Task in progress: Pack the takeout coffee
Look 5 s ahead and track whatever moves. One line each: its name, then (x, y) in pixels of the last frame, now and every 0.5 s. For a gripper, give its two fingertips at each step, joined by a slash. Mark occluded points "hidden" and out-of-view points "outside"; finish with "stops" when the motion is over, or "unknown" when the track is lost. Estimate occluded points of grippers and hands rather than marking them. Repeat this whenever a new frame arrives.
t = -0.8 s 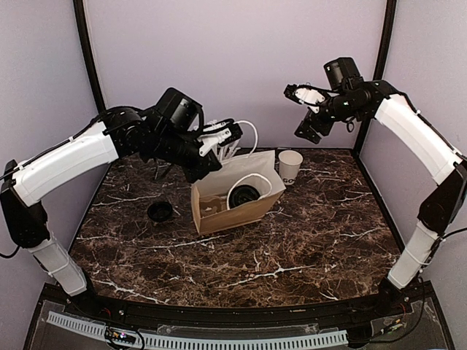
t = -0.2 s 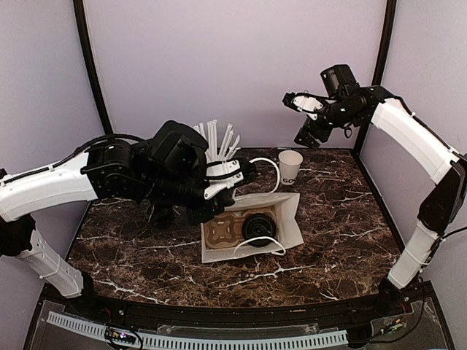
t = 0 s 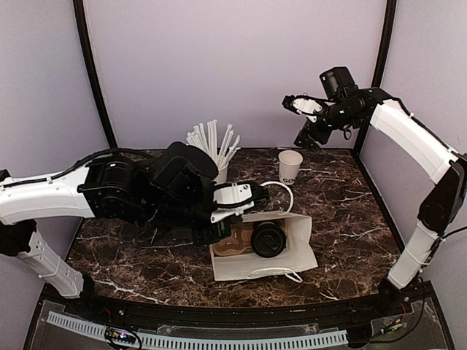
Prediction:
brown paper bag: (263, 246) (263, 235) (253, 212) (247, 200) stops
robot's left gripper: (239, 217)/(239, 218) (238, 211)/(239, 214) (220, 158)/(234, 182) (190, 126)/(208, 141) (170, 137)/(179, 133) (190, 151)/(197, 146) (195, 151)/(200, 147) (196, 152)/(201, 149) (193, 155)/(201, 151) (188, 151)/(196, 146) (195, 154)/(201, 151)
robot's right gripper: (296, 143)/(310, 119) (296, 145)/(310, 121) (297, 146)/(310, 122) (307, 140)/(323, 121) (327, 143)/(344, 134) (326, 143)/(343, 134) (326, 146)/(343, 137) (326, 146)/(343, 137) (325, 146)/(342, 137) (323, 141)/(340, 133) (323, 142)/(339, 134)

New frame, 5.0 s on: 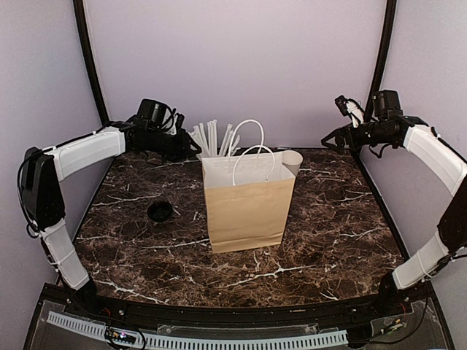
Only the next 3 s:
white wrapped straw: (202, 157) (203, 157) (204, 136) (190, 103) (186, 102) (195, 136) hidden
robot's left gripper: (195, 154)/(201, 151) (201, 153)/(204, 152) (198, 128)/(198, 127) (172, 78)/(173, 78) (163, 78)/(164, 77) (161, 116)/(161, 116) (190, 132)/(203, 134)

